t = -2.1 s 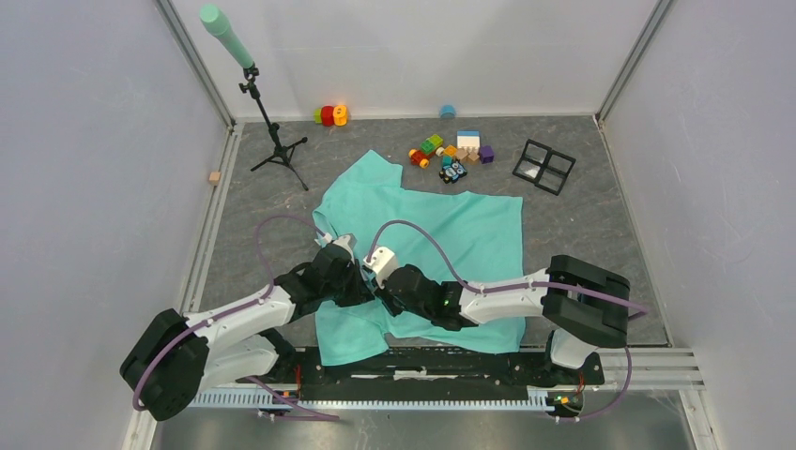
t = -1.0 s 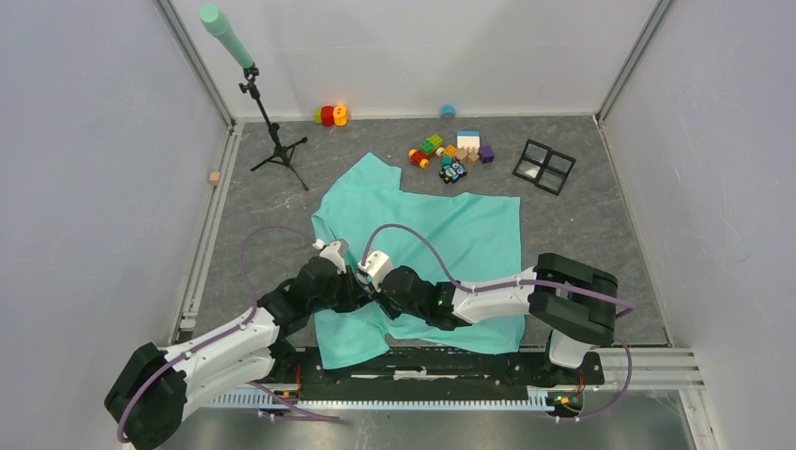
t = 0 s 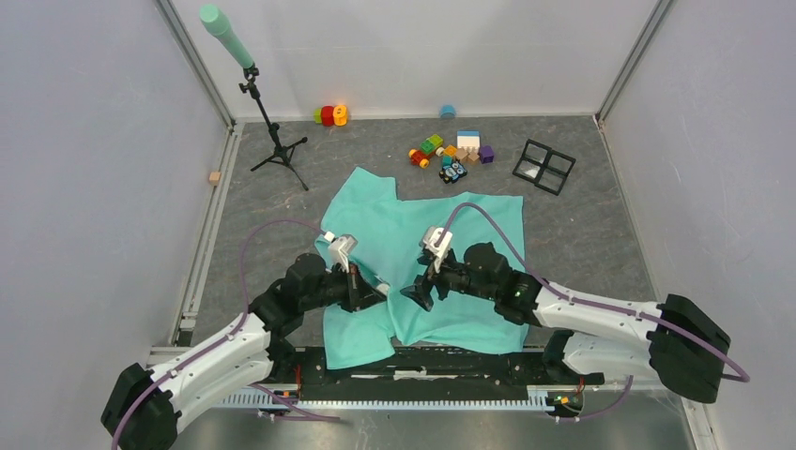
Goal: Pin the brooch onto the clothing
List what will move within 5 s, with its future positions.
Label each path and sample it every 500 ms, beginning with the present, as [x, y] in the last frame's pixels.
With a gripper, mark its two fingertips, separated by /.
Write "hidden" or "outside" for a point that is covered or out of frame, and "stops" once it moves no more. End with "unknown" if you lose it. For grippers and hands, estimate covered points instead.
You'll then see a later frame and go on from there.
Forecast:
robot's right gripper: [400, 292]/[415, 262] [402, 315]/[402, 292] [401, 307]/[400, 297] [399, 306]/[398, 301] [398, 306]/[397, 302] [397, 302]/[395, 296] [396, 300]/[396, 297] [396, 300]/[396, 298] [394, 299]/[394, 297] [392, 298]/[392, 296] [392, 289]/[392, 287]

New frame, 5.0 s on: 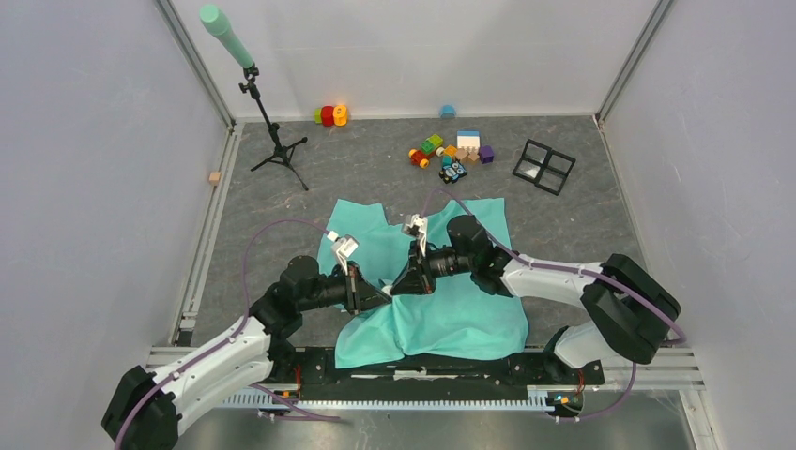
teal T-shirt: [425, 283] [426, 283] [426, 283] [427, 283] [427, 283] [427, 282] [425, 273] [421, 252] [419, 241] stops
round orange-green brooch: [387, 290] [385, 294] [383, 299] [382, 302] [382, 302] [381, 302] [376, 300] [373, 283] [373, 269] stops
round dark blue brooch: hidden hidden hidden [391, 287] [391, 287] [390, 287] [380, 282] [368, 264] [366, 251] stops
robot's left gripper: [391, 299]/[391, 299] [391, 295]/[391, 295] [362, 283]/[386, 287] [308, 280]/[337, 265] [306, 283]/[328, 270] [323, 271]/[326, 270] [323, 249]/[323, 249] [315, 192]/[315, 192] [304, 190]/[328, 183] [298, 229]/[326, 220] [305, 283]/[326, 273]
robot's right gripper: [392, 288]/[392, 286] [393, 285]/[393, 283] [406, 271]/[418, 251] [464, 236]/[490, 227] [485, 229]/[511, 224] [487, 214]/[508, 211] [493, 201]/[501, 200] [510, 177]/[510, 177] [502, 169]/[519, 167] [504, 193]/[527, 192] [503, 262]/[526, 261]

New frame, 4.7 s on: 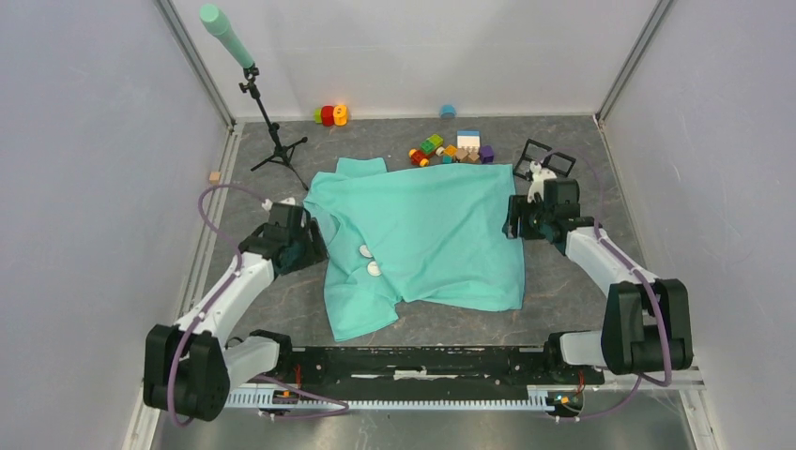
round orange-green brooch: [373, 269] [373, 269] [377, 270] [385, 273] [394, 277] [395, 280] [396, 280] [392, 275] [388, 270] stops
round dark blue brooch: [366, 251] [366, 251] [368, 253] [376, 258] [383, 262] [384, 265] [384, 265] [382, 260] stops
robot's left gripper: [301, 264]/[326, 254] [312, 282]/[330, 273] [334, 269]/[340, 266] [328, 283]/[328, 283] [319, 292]/[319, 292] [318, 304]/[326, 293] [320, 256]/[347, 238] [331, 234]/[357, 220] [330, 217]/[357, 204] [298, 171]/[331, 165] [279, 195]/[314, 190]
robot's right gripper: [504, 229]/[526, 228] [506, 267]/[529, 266] [514, 272]/[526, 272] [528, 269]/[528, 269] [536, 267]/[536, 267] [532, 266]/[545, 268] [519, 252]/[553, 253] [506, 246]/[539, 245] [510, 240]/[544, 239] [534, 207]/[574, 207] [550, 206]/[592, 209]

